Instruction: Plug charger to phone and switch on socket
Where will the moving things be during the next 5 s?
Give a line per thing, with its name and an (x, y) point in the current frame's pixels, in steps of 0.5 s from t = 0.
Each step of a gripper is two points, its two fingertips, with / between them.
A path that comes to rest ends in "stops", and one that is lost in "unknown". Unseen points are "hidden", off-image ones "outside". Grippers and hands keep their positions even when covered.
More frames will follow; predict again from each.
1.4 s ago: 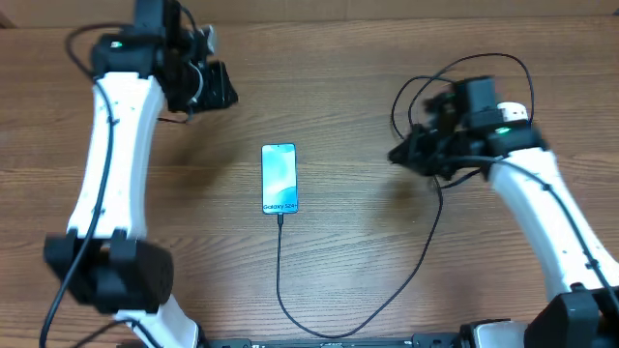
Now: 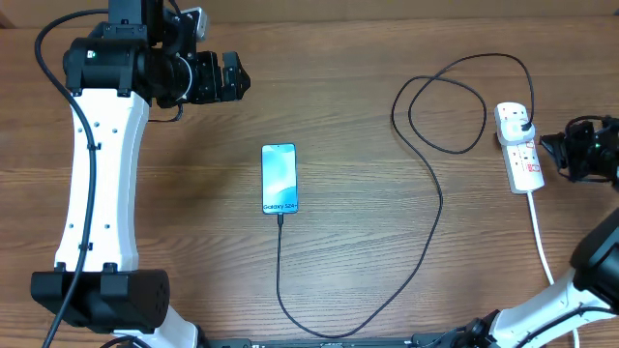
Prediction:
robot's right gripper: (543, 140)/(543, 140) (540, 141)/(540, 141) (539, 140)/(539, 140) (535, 140)/(535, 140) (532, 142)/(532, 142) (532, 141)/(532, 141) (530, 143)/(530, 143) (526, 146)/(526, 146) (538, 149)/(538, 149) (567, 126)/(567, 126) (499, 145)/(500, 145)

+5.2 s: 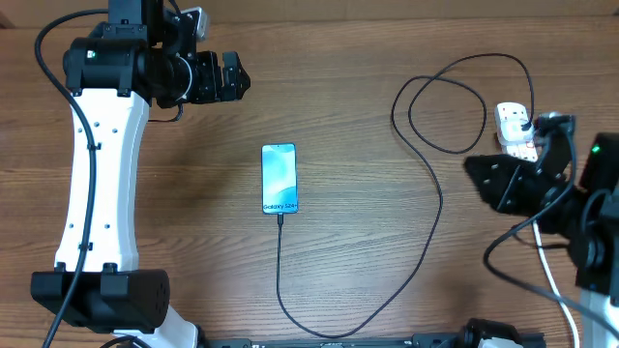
robot's left gripper: (200, 91)/(248, 83) (200, 91)/(248, 83) (200, 91)/(248, 83) (200, 91)/(248, 83) (200, 91)/(248, 83) (200, 91)/(248, 83) (200, 91)/(248, 83) (181, 79)/(233, 78) (182, 138)/(236, 152) (182, 183)/(234, 197) (185, 200)/(236, 212)
robot's right gripper: (466, 164)/(482, 167) (449, 182)/(493, 194) (444, 146)/(496, 142) (431, 184)/(481, 175) (425, 200)/(472, 192) stops

